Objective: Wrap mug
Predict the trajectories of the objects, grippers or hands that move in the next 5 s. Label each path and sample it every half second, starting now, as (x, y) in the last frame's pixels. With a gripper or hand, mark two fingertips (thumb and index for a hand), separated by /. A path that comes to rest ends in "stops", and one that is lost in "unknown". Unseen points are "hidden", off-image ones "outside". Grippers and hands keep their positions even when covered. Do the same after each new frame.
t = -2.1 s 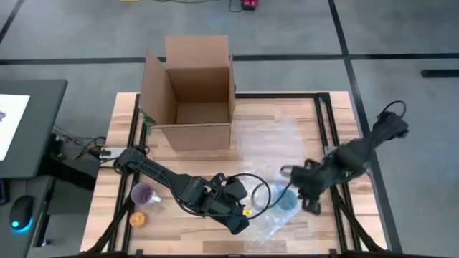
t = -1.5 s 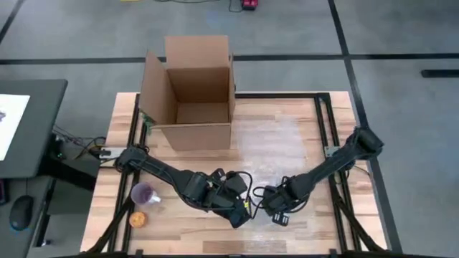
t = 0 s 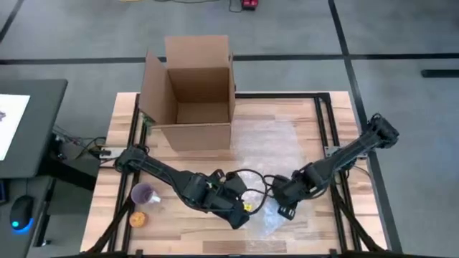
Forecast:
blue mug: (277, 198) (277, 197) (276, 196) (276, 195) (276, 195) (275, 193) (273, 192) stops
right gripper: (275, 196)/(280, 200) (273, 195)/(278, 198) (271, 194)/(277, 197) (274, 196)/(279, 199) (284, 203)/(287, 208) (275, 202)/(279, 207) (263, 196)/(268, 199) (263, 194)/(268, 197) (266, 190)/(272, 192) (270, 186)/(275, 188) (267, 189)/(272, 191)

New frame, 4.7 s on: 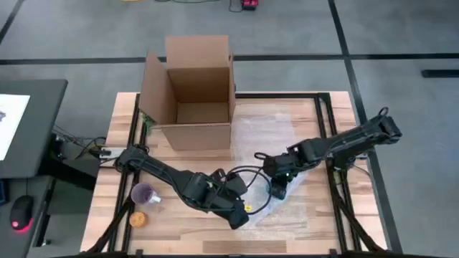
left gripper: (253, 199)/(250, 193) (253, 199)/(250, 193) (253, 199)/(250, 193) (253, 199)/(250, 193) (253, 199)/(250, 193) (253, 199)/(250, 193) (252, 197)/(249, 190) (246, 191)/(241, 182) (228, 175)/(223, 164) (215, 157)/(209, 146) (214, 147)/(207, 138)
right gripper: (271, 185)/(277, 186) (264, 192)/(269, 195) (260, 193)/(265, 196) (261, 191)/(266, 194) (261, 189)/(266, 192) (261, 187)/(267, 190) (267, 181)/(274, 182) (276, 158)/(283, 160) (281, 124)/(288, 128) (278, 120)/(286, 125) (276, 120)/(284, 125)

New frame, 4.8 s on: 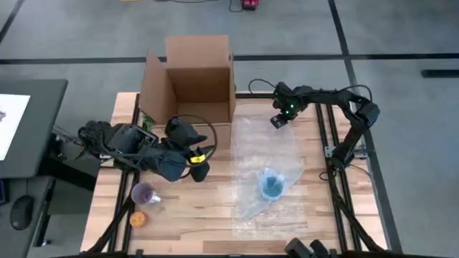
right gripper: (275, 120)/(283, 125) (277, 121)/(285, 125) (279, 124)/(287, 129) (275, 130)/(283, 135) (280, 126)/(286, 130) (280, 125)/(285, 129) (280, 127)/(284, 130) (280, 127)/(283, 130) (278, 128)/(282, 131) stops

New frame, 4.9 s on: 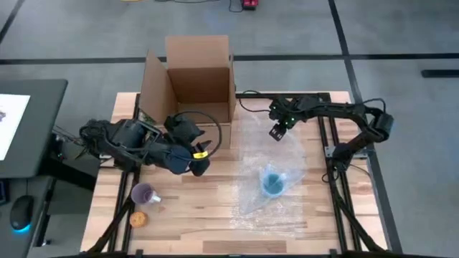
right gripper: (275, 130)/(279, 133) (279, 127)/(283, 130) (282, 124)/(286, 127) (282, 122)/(286, 125) (285, 119)/(288, 122) (285, 118)/(289, 121) (285, 118)/(289, 120) (285, 118)/(289, 120) (285, 118)/(289, 120) (289, 129)/(293, 132) (283, 167)/(287, 169)
hand on the left: outside outside outside outside outside outside outside outside (393, 33)/(387, 34) (301, 15)/(302, 18) outside
hand on the right: outside outside outside outside outside outside outside outside (397, 39)/(393, 44) (306, 61)/(305, 68) outside

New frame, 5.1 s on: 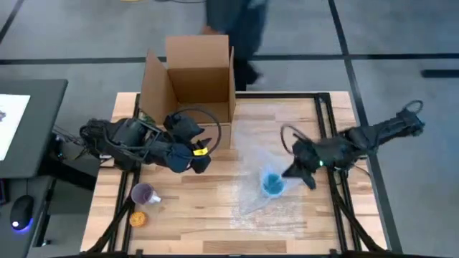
clear bubble wrap sheet: (265, 172) (263, 185) (263, 186) (262, 186) (262, 186) (264, 186) (266, 187) (267, 189) (263, 189) stops
left gripper: (212, 138)/(205, 129) (212, 146)/(206, 137) (211, 151)/(205, 141) (210, 153)/(205, 143) (210, 155)/(204, 145) stops
right gripper: (281, 176)/(285, 177) (269, 205)/(273, 207) (254, 220)/(258, 222) (251, 221)/(255, 223) (251, 227)/(255, 229) (255, 223)/(260, 225) (264, 204)/(269, 206) (271, 185)/(278, 188) (270, 195)/(278, 199) (274, 184)/(282, 188) (266, 188)/(275, 191)
hand on the right: outside (115, 61)/(112, 65) (73, 59)/(67, 62) outside outside outside outside outside outside outside outside

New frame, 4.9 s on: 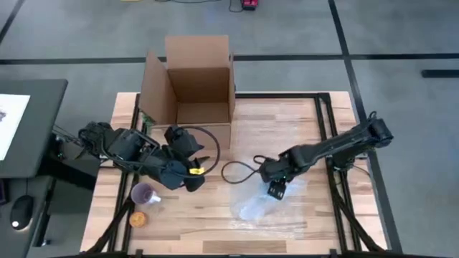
blue mug: (272, 186) (271, 187) (270, 188) (270, 188) (269, 189) (269, 189) (268, 190) (267, 191) stops
clear bubble wrap sheet: (265, 191) (262, 191) (262, 192) (261, 191) (260, 192) (260, 193) (260, 194) (260, 195) (260, 196) (258, 197) (256, 198)
right gripper: (268, 186)/(276, 190) (261, 192)/(270, 196) (262, 192)/(271, 197) (259, 193)/(267, 198) (259, 194)/(267, 198) (260, 194)/(268, 198) (260, 195)/(268, 200) (259, 193)/(267, 197) stops

